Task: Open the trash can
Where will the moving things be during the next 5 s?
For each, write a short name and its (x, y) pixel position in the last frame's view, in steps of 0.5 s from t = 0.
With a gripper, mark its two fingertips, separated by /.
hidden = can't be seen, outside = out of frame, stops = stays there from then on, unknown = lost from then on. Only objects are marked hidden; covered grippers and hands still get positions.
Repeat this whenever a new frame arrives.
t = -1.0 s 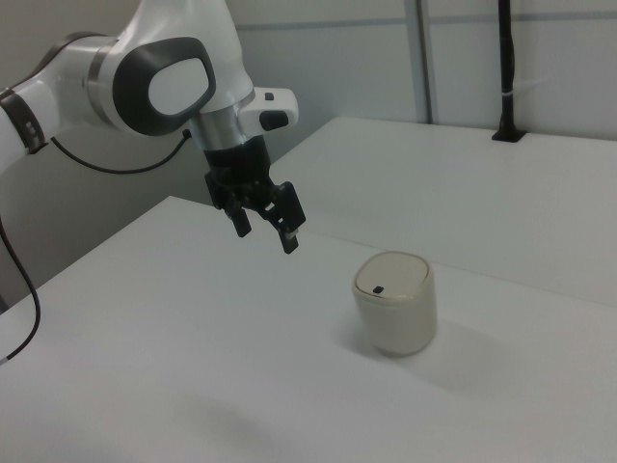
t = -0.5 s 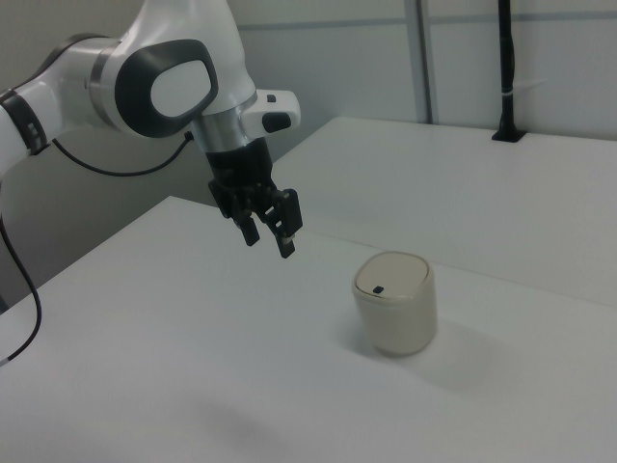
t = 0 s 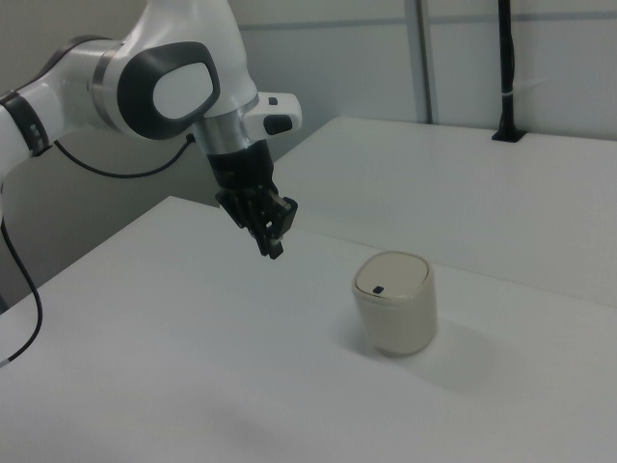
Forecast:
cream trash can lid: (392, 275) (392, 275) (392, 275) (392, 275) (392, 275) (395, 263) (397, 252) (400, 240) stops
gripper: (281, 256)/(270, 252) (298, 253)/(294, 252) (339, 254)/(339, 254) (380, 266)/(379, 266) (388, 286)/(388, 286) (387, 291)/(387, 290) (387, 289)/(387, 289) (370, 235)/(370, 235) (312, 229)/(312, 228) (255, 243)/(255, 243) (266, 259)/(248, 253)

